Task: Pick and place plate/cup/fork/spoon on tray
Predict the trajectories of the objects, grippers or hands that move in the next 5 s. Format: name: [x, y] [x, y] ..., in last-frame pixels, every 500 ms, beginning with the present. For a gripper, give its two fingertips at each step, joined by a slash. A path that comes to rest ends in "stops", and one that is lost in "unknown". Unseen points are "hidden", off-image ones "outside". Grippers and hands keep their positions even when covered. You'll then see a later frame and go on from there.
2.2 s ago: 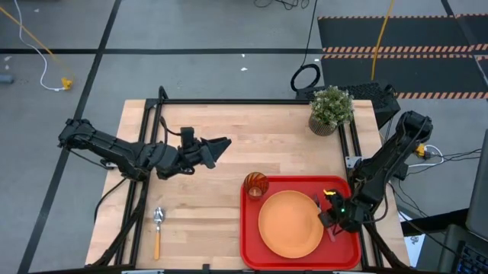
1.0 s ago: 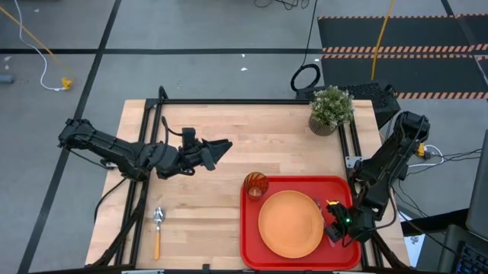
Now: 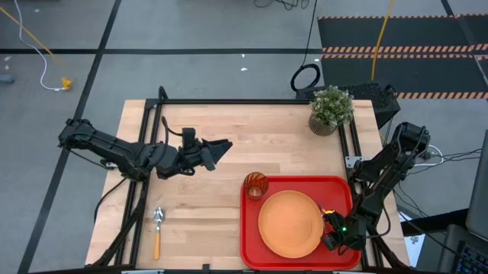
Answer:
robot's left gripper: [229, 141]/[232, 143] [229, 141]/[232, 143] [229, 141]/[232, 143] [229, 141]/[232, 144] [229, 141]/[233, 144] [229, 139]/[233, 141] [229, 142]/[233, 145] [219, 179]/[221, 181] [205, 215]/[207, 215] [159, 218]/[163, 218] [153, 225]/[161, 226]
robot's right gripper: [329, 244]/[329, 244] [329, 238]/[329, 238] [318, 204]/[318, 204] [311, 196]/[311, 196] [310, 198]/[310, 198] [311, 197]/[311, 197] [311, 197]/[311, 197] [311, 187]/[311, 187] stops

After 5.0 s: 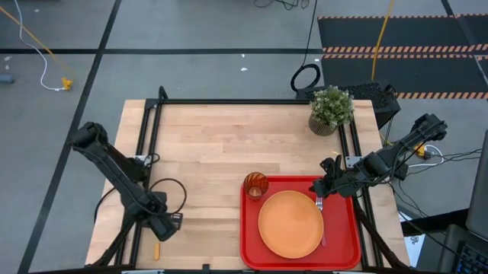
spoon with orange handle: [158, 233] [158, 233] [158, 233] [159, 233] [161, 232] [171, 231] [191, 225] [216, 213] [237, 184] [241, 170] [242, 165]
robot's left gripper: [154, 225]/[162, 226] [150, 225]/[161, 226] [151, 224]/[162, 225] [155, 225]/[163, 226] [163, 225]/[163, 225] [171, 225]/[172, 225] [187, 221]/[189, 221] [216, 206]/[217, 206] [238, 175]/[239, 175] [242, 159]/[243, 160] [242, 155]/[243, 155]
robot's right gripper: [309, 189]/[309, 189] [308, 189]/[308, 189] [309, 192]/[309, 192] [308, 193]/[308, 193] [308, 193]/[308, 193] [300, 188]/[300, 188] [284, 183]/[284, 183] [264, 186]/[264, 186] [251, 202]/[253, 200] [244, 188]/[250, 183] [242, 175]/[245, 172]

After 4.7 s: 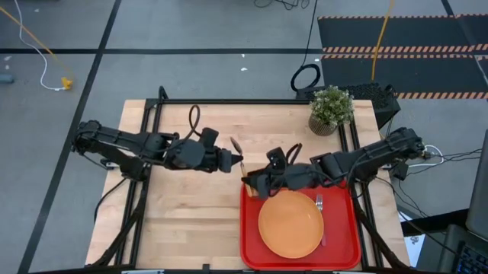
spoon with orange handle: [242, 167] [242, 164] [248, 164] [253, 164] [255, 160] [253, 157] [250, 147] [246, 129] [244, 114] [250, 113] [255, 111]
robot's left gripper: [242, 157]/[243, 157] [242, 155]/[243, 155] [244, 154]/[247, 155] [251, 152]/[254, 157] [255, 151]/[255, 158] [256, 149]/[256, 151] [256, 147]/[256, 148] [252, 123]/[252, 123] [243, 108]/[243, 108] [245, 104]/[245, 104] [252, 105]/[252, 105]
robot's right gripper: [242, 178]/[248, 174] [242, 172]/[244, 171] [244, 169]/[244, 169] [253, 167]/[253, 167] [256, 172]/[256, 172] [253, 171]/[253, 171] [251, 165]/[251, 165] [255, 139]/[256, 137] [258, 125]/[264, 114] [256, 125]/[265, 110] [256, 123]/[263, 110]

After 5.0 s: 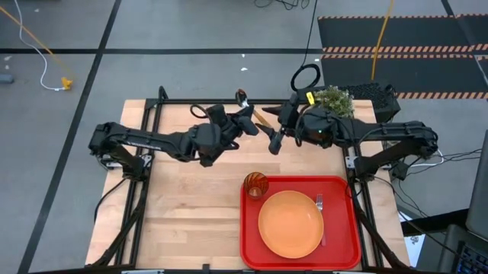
spoon with orange handle: [255, 111] [255, 111] [256, 110] [260, 110] [274, 116] [289, 145] [304, 173] [317, 194] [328, 208] [337, 220] [335, 221]
robot's left gripper: [252, 105]/[252, 105] [251, 104]/[251, 104] [251, 105]/[252, 104] [244, 112]/[252, 113] [221, 129]/[230, 131] [213, 137]/[222, 142] [203, 144]/[212, 152] [203, 149]/[210, 158] [203, 150]/[211, 159] [202, 150]/[211, 158] [202, 147]/[211, 154]
robot's right gripper: [256, 123]/[263, 110] [255, 118]/[259, 111] [256, 116]/[258, 113] [260, 116]/[261, 113] [276, 119]/[277, 117] [287, 145]/[289, 144] [305, 174]/[307, 173] [324, 204]/[326, 203] [339, 216]/[342, 215] [344, 222]/[346, 221] [341, 222]/[344, 221]

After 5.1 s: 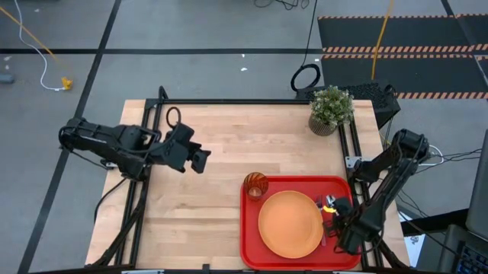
robot's right gripper: [341, 222]/[343, 222] [338, 221]/[341, 221] [334, 223]/[339, 221] [333, 228]/[339, 226] [334, 226]/[340, 225] [333, 230]/[338, 228] [330, 235]/[335, 234] [337, 222]/[343, 220] [338, 224]/[343, 222] [337, 231]/[342, 229] [335, 231]/[340, 230]

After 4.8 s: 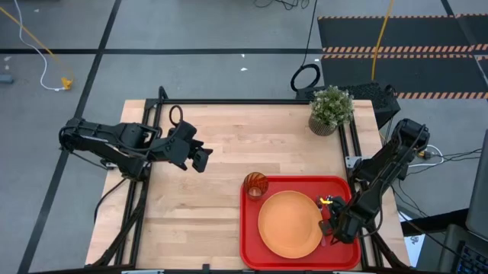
robot's right gripper: [335, 233]/[340, 231] [340, 232]/[345, 230] [341, 233]/[346, 231] [341, 232]/[346, 230] [338, 231]/[343, 229] [338, 232]/[342, 228] [336, 233]/[341, 230] [335, 233]/[340, 231] [333, 231]/[338, 230] [330, 229]/[335, 227] [332, 219]/[337, 217]

